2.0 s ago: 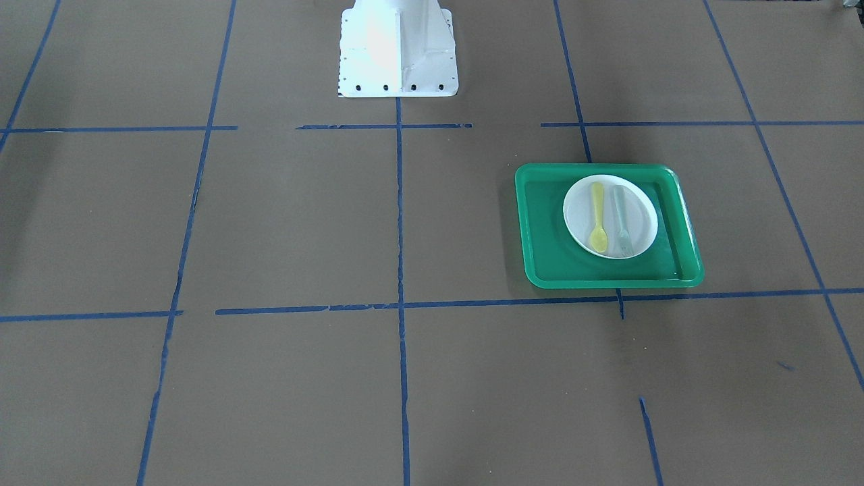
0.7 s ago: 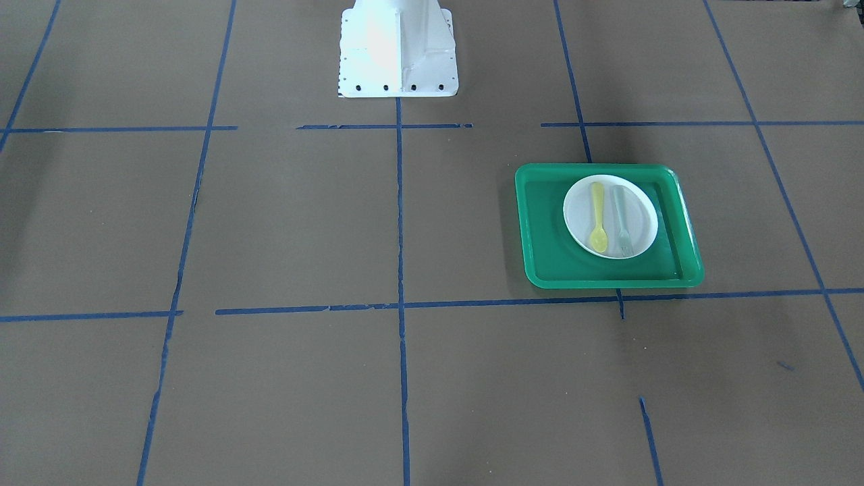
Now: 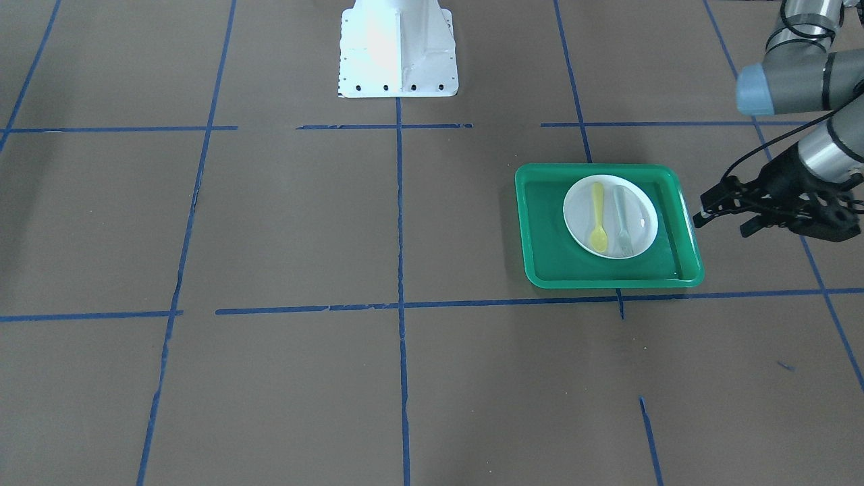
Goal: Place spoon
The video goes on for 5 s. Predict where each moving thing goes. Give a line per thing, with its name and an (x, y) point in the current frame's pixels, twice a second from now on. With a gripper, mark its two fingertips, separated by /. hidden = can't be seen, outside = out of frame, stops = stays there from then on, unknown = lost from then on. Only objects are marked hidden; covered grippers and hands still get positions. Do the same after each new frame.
yellow plastic spoon: (598, 221) (598, 221) (598, 221) (598, 221) (598, 221) (598, 221) (598, 221) (599, 221) (600, 221) (596, 212) (577, 219)
robot's left gripper: (741, 233)/(697, 224) (644, 229)/(611, 224) (615, 223)/(585, 219) (612, 221)/(582, 217) (614, 223)/(584, 219) (614, 224)/(586, 220) (608, 224)/(590, 221) (605, 223)/(592, 221) (602, 222)/(594, 221) (599, 214)/(592, 214) (574, 213)/(566, 214)

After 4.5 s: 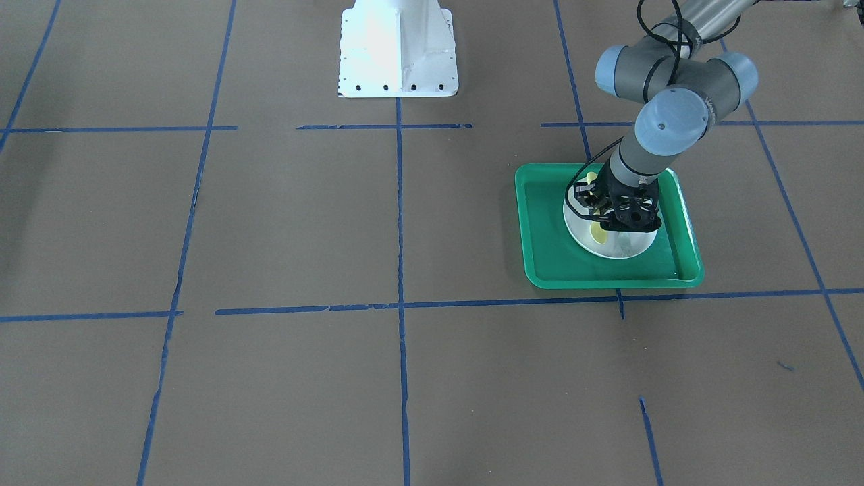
yellow plastic spoon: (595, 212) (576, 219) (556, 226) (549, 229) stops
robot's left gripper: (598, 214)/(591, 213) (573, 214)/(565, 214) (555, 224)/(548, 224) (550, 230)/(543, 230) (559, 229)/(536, 230) (632, 235)/(592, 239) (793, 234)/(745, 233) outside outside outside outside

